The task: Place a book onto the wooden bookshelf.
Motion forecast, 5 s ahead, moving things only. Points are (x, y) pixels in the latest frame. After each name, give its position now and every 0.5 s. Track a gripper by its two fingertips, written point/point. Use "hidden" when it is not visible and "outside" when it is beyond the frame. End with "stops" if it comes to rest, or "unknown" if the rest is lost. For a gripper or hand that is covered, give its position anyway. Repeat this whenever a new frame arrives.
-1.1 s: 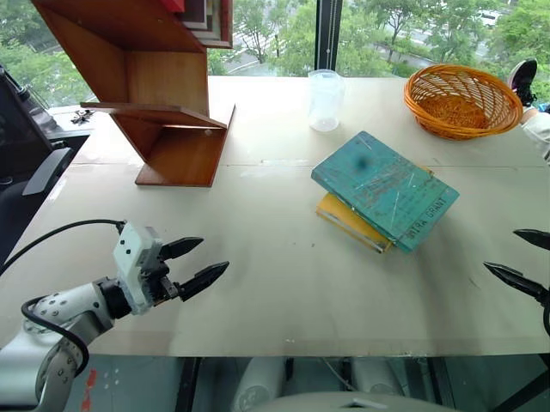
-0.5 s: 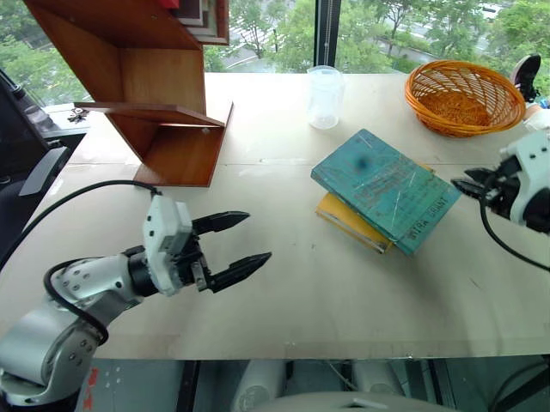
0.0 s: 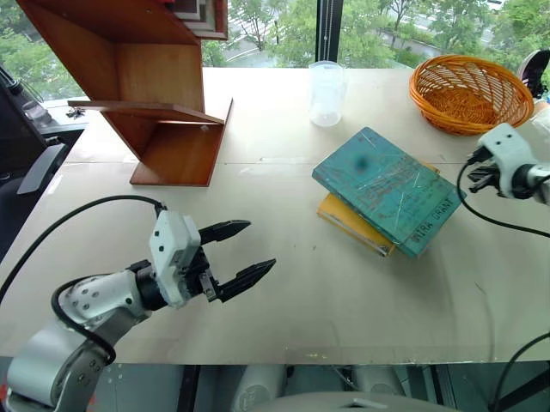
teal hardcover book: (384, 189) (378, 187) (352, 178) (352, 178) (354, 178) (357, 179) (319, 106) (271, 15) (163, 36) (156, 88) (160, 100)
left gripper: (251, 223)/(276, 260) (251, 222)/(277, 258) (245, 221)/(272, 248) (253, 214)/(272, 209) (293, 200)/(305, 192) (333, 185)/(337, 174) (302, 116)/(299, 103) (263, 33)/(253, 14) (159, 44)/(155, 27) (171, 100)/(167, 73) (199, 113)/(182, 50)
right gripper: (470, 190)/(467, 175) (452, 213)/(444, 199) (419, 213)/(409, 204) (440, 202)/(418, 231) (449, 209)/(421, 243) (458, 216)/(424, 256) (438, 190)/(408, 229) (413, 156)/(388, 197) (412, 138)/(385, 183) (418, 132)/(389, 180) (424, 137)/(397, 184)

